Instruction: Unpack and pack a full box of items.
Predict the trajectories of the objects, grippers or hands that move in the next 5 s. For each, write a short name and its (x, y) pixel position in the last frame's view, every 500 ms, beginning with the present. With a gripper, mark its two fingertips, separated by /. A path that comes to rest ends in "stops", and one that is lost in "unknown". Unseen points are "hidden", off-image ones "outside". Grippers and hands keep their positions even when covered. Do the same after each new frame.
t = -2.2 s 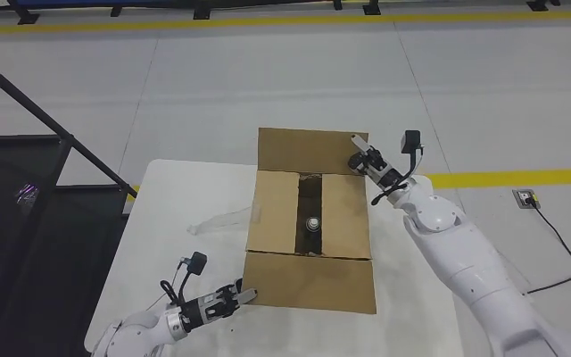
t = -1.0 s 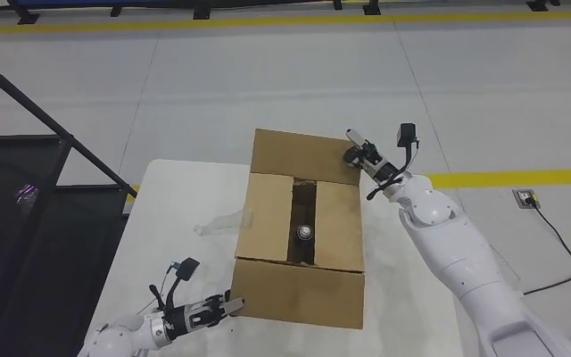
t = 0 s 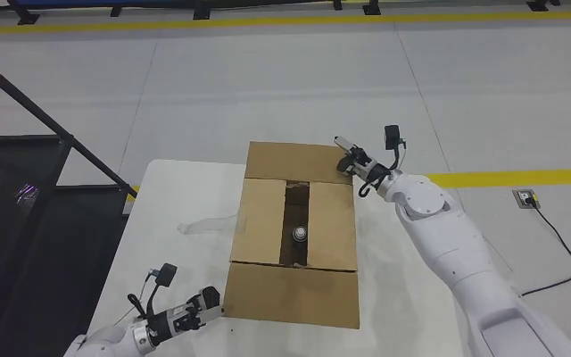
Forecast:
robot's left gripper: (218, 293)/(222, 311) (216, 287)/(221, 306) (190, 265)/(189, 288) (196, 263)/(197, 287) (197, 264)/(199, 287) (200, 263)/(205, 287) (198, 263)/(203, 287) (193, 255)/(210, 282) (187, 240)/(241, 258) (163, 237)/(220, 237) (149, 249)/(204, 244)
robot's right gripper: (336, 137)/(342, 163) (340, 132)/(342, 156) (287, 177)/(301, 187) (278, 196)/(300, 208) (270, 189)/(286, 204) (265, 182)/(275, 198) (250, 182)/(263, 197) (236, 183)/(251, 195) (230, 178)/(244, 191) (236, 181)/(248, 192) (264, 173)/(268, 175)

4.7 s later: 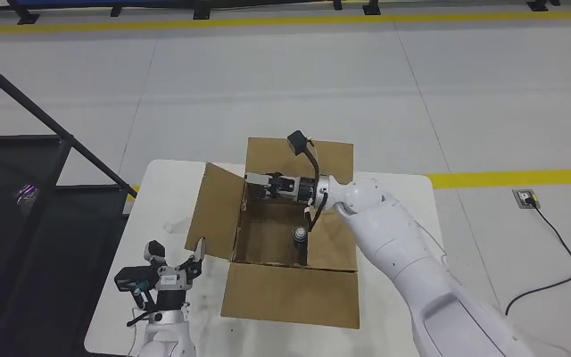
robot's left gripper: (149, 243)/(205, 238) (147, 252)/(203, 246) (140, 256)/(197, 247) (114, 249)/(179, 238) (208, 234)/(264, 250) (251, 236)/(297, 255) (271, 245)/(300, 240) (295, 254)/(321, 244) (309, 252)/(332, 239) (328, 236)/(353, 231) (359, 231)/(392, 228)
robot's right gripper: (247, 177)/(256, 186) (267, 176)/(272, 175) (280, 175)/(286, 176) (284, 195)/(286, 179) (307, 245)/(317, 197) (307, 244)/(317, 196) (325, 225)/(344, 184) (340, 230)/(358, 191) (345, 232)/(362, 193) (359, 233)/(376, 192) (423, 230)/(444, 193)

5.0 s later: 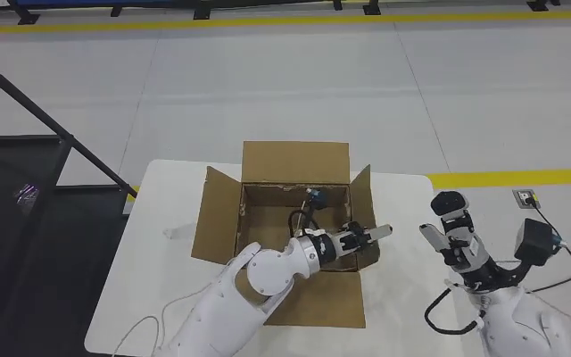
small clear bottle with white cap: hidden hidden hidden hidden (315, 240) (315, 240) (315, 240) (315, 240) (315, 240) (323, 227) (365, 231)
robot's left gripper: (359, 231)/(392, 228) (372, 240)/(415, 240) (368, 242)/(416, 248) (365, 229)/(411, 230) (278, 210)/(306, 204) (257, 216)/(279, 210) (198, 198)/(193, 176) (167, 202)/(148, 177) (167, 202)/(148, 177) (167, 202)/(148, 177) (212, 213)/(200, 192)
robot's right gripper: (423, 230)/(444, 193) (439, 235)/(459, 200) (430, 230)/(449, 194) (424, 217)/(445, 181) (396, 201)/(424, 162) (392, 202)/(421, 163) (314, 232)/(350, 186) (302, 253)/(327, 208) (307, 249)/(323, 224) (316, 228)/(322, 220) (398, 191)/(409, 186)

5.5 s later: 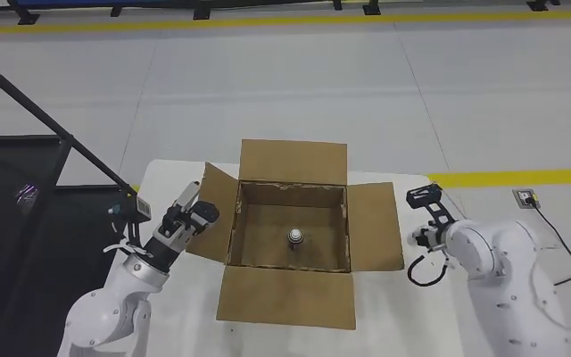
dark spray can: (295, 237) (295, 237) (295, 237) (295, 237) (295, 237) (295, 237) (293, 231) (289, 218) (296, 214) (311, 211) (380, 215)
small clear bottle with white cap: (416, 238) (410, 248) (406, 252) hidden hidden hidden hidden hidden hidden hidden hidden
robot's left gripper: (212, 207)/(195, 183) (211, 205)/(194, 181) (214, 210)/(197, 186) (202, 217)/(179, 191) (170, 219)/(134, 194) stops
robot's right gripper: (418, 235)/(427, 232) (405, 248)/(429, 241) (420, 214)/(483, 209) (338, 197)/(394, 162) (289, 239)/(321, 198) (281, 254)/(310, 218) (292, 237)/(299, 228) (282, 222)/(290, 212) (289, 217)/(298, 205) (303, 210)/(313, 199) (369, 214)/(384, 206)

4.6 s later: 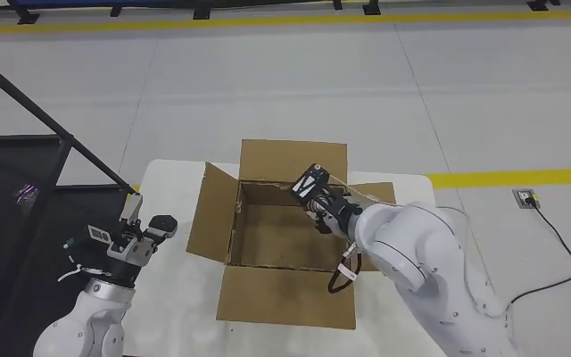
dark spray can: (317, 210) (395, 216) (450, 239) (449, 241) (448, 242) (441, 257) (435, 272) (428, 286) (419, 286) (414, 287) (414, 287)
robot's right gripper: (311, 211)/(322, 199) (388, 218)/(405, 212) (443, 241)/(461, 240) (443, 241)/(462, 240) (441, 243)/(460, 242) (478, 260)/(497, 261) (453, 275)/(469, 275) (425, 284)/(439, 284) (415, 284)/(429, 284) (402, 285)/(436, 285) (417, 264)/(475, 272)

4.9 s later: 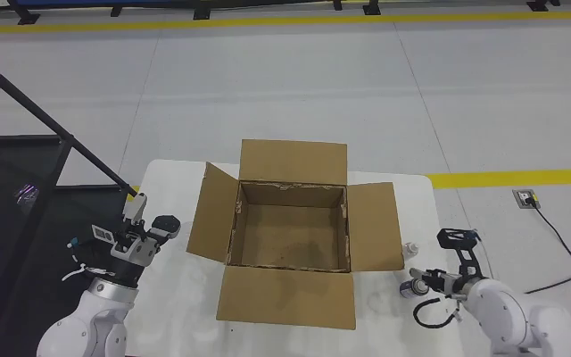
cardboard box: (290, 228) (290, 228) (290, 228) (290, 228) (290, 228) (287, 228) (282, 228) (277, 228) (266, 228) stops
robot's left gripper: (173, 219)/(139, 194) (169, 222)/(132, 198) (167, 222)/(129, 198) (154, 223)/(108, 201) (154, 225)/(108, 204) (155, 226)/(109, 204) (155, 226)/(110, 204) (152, 227)/(105, 206) (148, 227)/(99, 207) (157, 225)/(112, 202) (165, 222)/(125, 199)
robot's right gripper: (409, 272)/(465, 277) (425, 245)/(480, 254) (420, 236)/(470, 248) (406, 207)/(448, 226) (385, 204)/(426, 216) (374, 205)/(414, 214) (354, 208)/(395, 214) (336, 207)/(378, 209) (321, 207)/(363, 207) (336, 216)/(381, 212) (358, 241)/(408, 229)

